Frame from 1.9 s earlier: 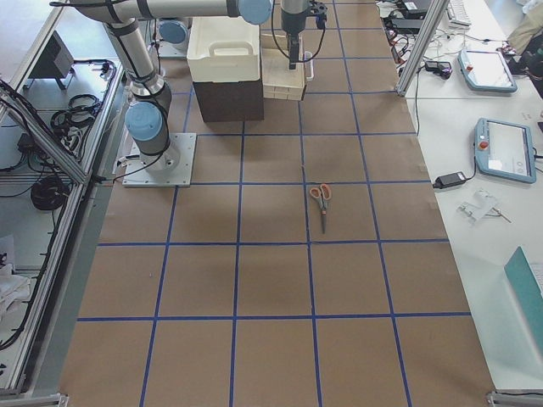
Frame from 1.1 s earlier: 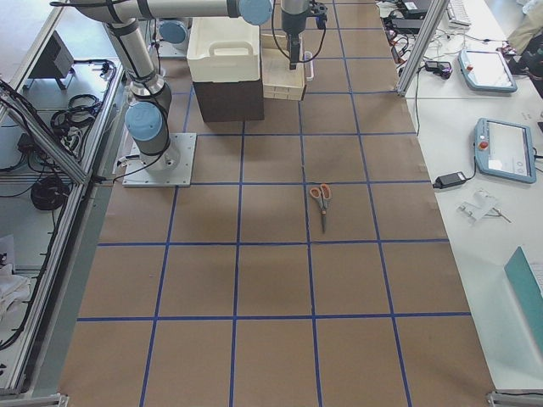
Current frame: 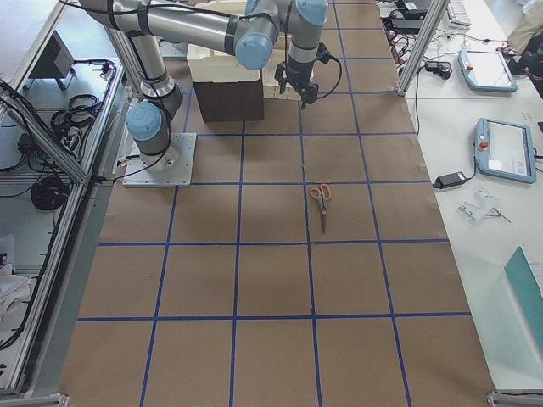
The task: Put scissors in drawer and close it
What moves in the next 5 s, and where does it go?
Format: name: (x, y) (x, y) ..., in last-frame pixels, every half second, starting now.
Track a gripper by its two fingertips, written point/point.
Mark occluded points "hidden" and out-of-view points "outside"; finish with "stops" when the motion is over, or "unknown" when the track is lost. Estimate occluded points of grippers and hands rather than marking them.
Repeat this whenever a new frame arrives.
orange-handled scissors: (322, 204) (322, 204) (322, 204) (322, 204) (322, 204) (322, 204) (322, 204) (322, 204) (322, 204) (323, 201) (326, 188)
robot's right gripper: (284, 88)/(303, 103) (294, 143)/(318, 153) (308, 188)/(333, 191) (312, 201)/(337, 202) (312, 205)/(336, 204) (309, 208)/(331, 207) (312, 209)/(331, 207) (313, 207)/(332, 205) (315, 207)/(329, 206) (318, 207)/(327, 206) (322, 199)/(330, 198)

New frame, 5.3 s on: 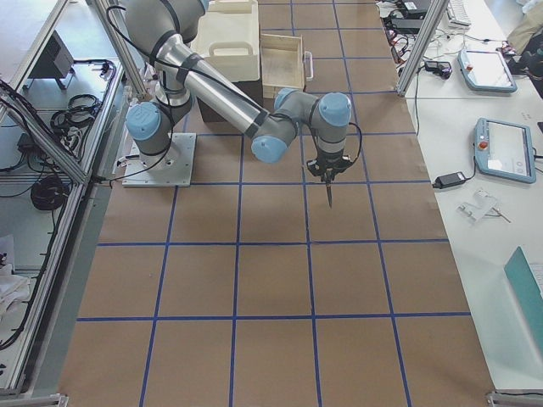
orange-handled scissors: (327, 179) (324, 132) (312, 93) (294, 59) (290, 56) (286, 54) (286, 57) (285, 60) (284, 62) stops
robot's right gripper: (323, 181)/(333, 180) (320, 131)/(330, 130) (306, 86)/(316, 85) (290, 58)/(299, 58) (283, 51)/(291, 51) (283, 55)/(290, 55) (283, 59)/(291, 60) (282, 60)/(290, 61) (281, 59)/(289, 59) (280, 60)/(288, 60) (277, 54)/(296, 55)

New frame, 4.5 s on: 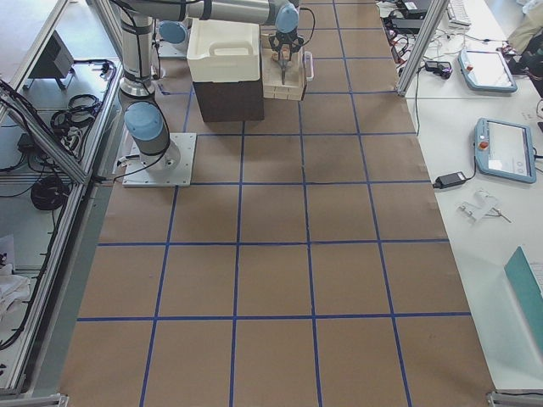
robot's left gripper: outside outside outside outside outside/(305, 2) (313, 5)/(314, 16) (318, 23)/(322, 35) (320, 43)/(326, 56) (316, 52)/(322, 65) (311, 53)/(316, 66) (307, 50)/(312, 63)
robot's right gripper: (280, 60)/(288, 60) (277, 54)/(297, 54) (291, 49)/(314, 50) (293, 54)/(316, 60) (294, 46)/(308, 59) (291, 39)/(298, 55) (288, 38)/(291, 54) stops

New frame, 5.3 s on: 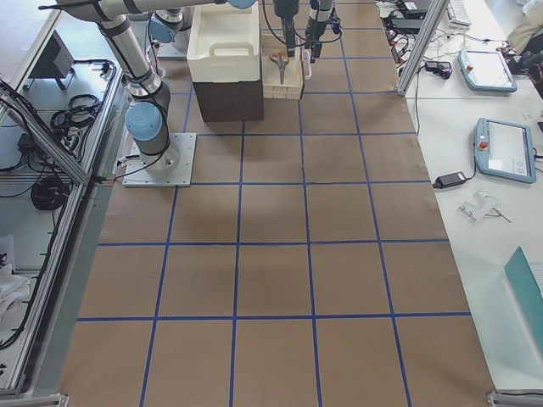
orange-handled scissors: (280, 65) (277, 65) (274, 64) (273, 64) (272, 64) (270, 64) (267, 64) hidden hidden hidden hidden
wooden drawer with white handle: (282, 66) (279, 66) (276, 65) (275, 65) (273, 65) (272, 65) (269, 65) (265, 64) (262, 64) (258, 64) (255, 64)
robot's left gripper: (306, 49)/(311, 62) (303, 48)/(307, 61) (299, 47)/(304, 60) (296, 46)/(301, 59) (296, 45)/(302, 58) (294, 47)/(300, 60) (291, 46)/(297, 60) (287, 46)/(293, 60) (283, 46)/(288, 60) (278, 47)/(283, 61) (275, 46)/(280, 61)

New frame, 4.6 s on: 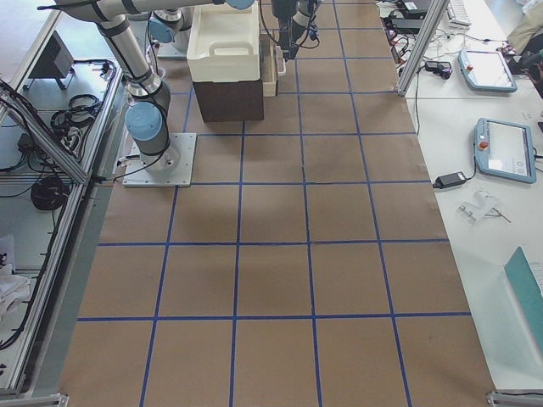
wooden drawer with white handle: (257, 64) (254, 64) (251, 64) (249, 64) (246, 64) stops
robot's left gripper: (277, 47)/(282, 61) (274, 46)/(279, 61) (270, 45)/(275, 60) (267, 43)/(273, 59) (265, 43)/(271, 59) (263, 42)/(269, 58) (263, 42)/(268, 58) (271, 41)/(277, 56) (293, 25)/(297, 38) outside/(310, 4) outside

